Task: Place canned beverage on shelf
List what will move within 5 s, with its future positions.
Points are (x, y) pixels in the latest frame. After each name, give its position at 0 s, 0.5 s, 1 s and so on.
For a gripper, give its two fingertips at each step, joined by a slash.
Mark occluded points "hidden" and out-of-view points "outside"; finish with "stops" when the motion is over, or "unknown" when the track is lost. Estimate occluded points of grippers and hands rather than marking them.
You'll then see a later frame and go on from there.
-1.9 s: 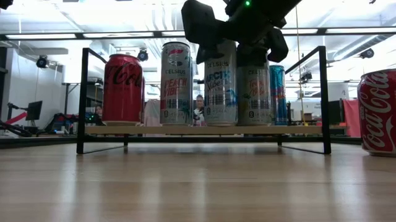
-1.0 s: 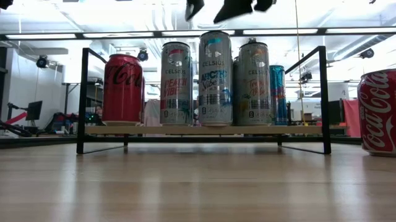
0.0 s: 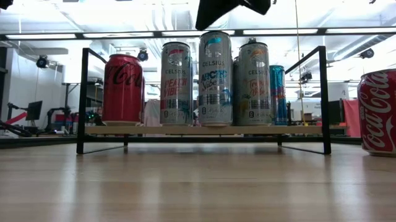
robot's right gripper: (201, 30)/(201, 30) (206, 40)/(206, 40) (208, 41)/(208, 41) (203, 28)/(203, 28) (207, 42)/(207, 42) (210, 46)/(210, 46) (210, 44)/(210, 44) (225, 32)/(225, 32) (249, 43)/(249, 43) stops

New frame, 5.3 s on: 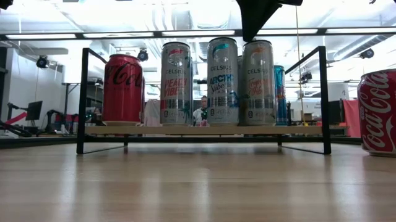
robot's right gripper: (248, 41)/(248, 41) (247, 39)/(247, 39) (255, 50)/(255, 49) (254, 45)/(254, 45) (268, 26)/(268, 26) (289, 48)/(289, 48) (279, 51)/(279, 51) (273, 44)/(273, 44) (252, 34)/(252, 34) (242, 47)/(242, 47) (245, 58)/(245, 58)

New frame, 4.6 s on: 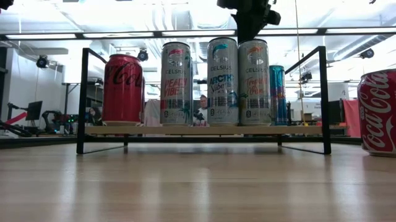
robot's right gripper: (241, 49)/(241, 49) (245, 58)/(245, 58) (245, 57)/(245, 57) (234, 19)/(234, 19) outside outside outside outside outside outside outside

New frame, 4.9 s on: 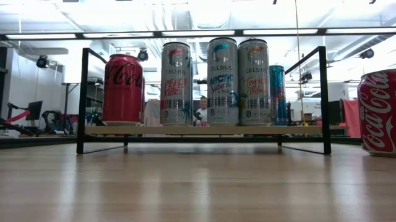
blue Red Bull can: hidden hidden hidden hidden (394, 40) (352, 31) (281, 16) (236, 5) (232, 3) (230, 2) (228, 0)
robot's left gripper: outside outside outside outside outside outside outside outside (226, 7)/(241, 5) (222, 7)/(234, 8) outside

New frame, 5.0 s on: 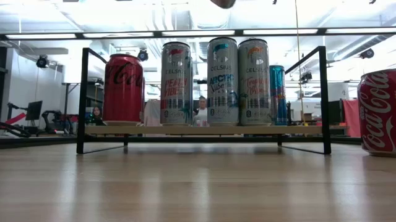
blue Red Bull can: (228, 0) (240, 0) (250, 0) (251, 0) (251, 0) (271, 1) (301, 3) (304, 9) (306, 18) (303, 21) (301, 29)
robot's right gripper: outside outside outside outside outside outside outside outside outside/(297, 1) outside/(294, 2) (300, 2)/(292, 13)

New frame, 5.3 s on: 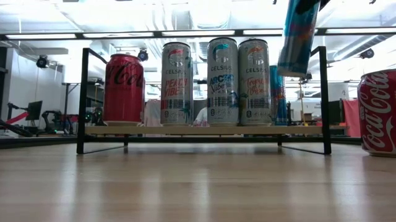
blue Red Bull can: (299, 35) (291, 63) (291, 82) (289, 86) stops
robot's right gripper: (295, 11)/(289, 20) (287, 41)/(282, 46) (286, 60)/(280, 64) (284, 62)/(278, 67) (280, 56)/(274, 63) (269, 28)/(267, 36) (261, 45)/(263, 46) (265, 72)/(265, 72) (268, 76)/(268, 76) (268, 75)/(268, 75) (264, 66)/(264, 67)

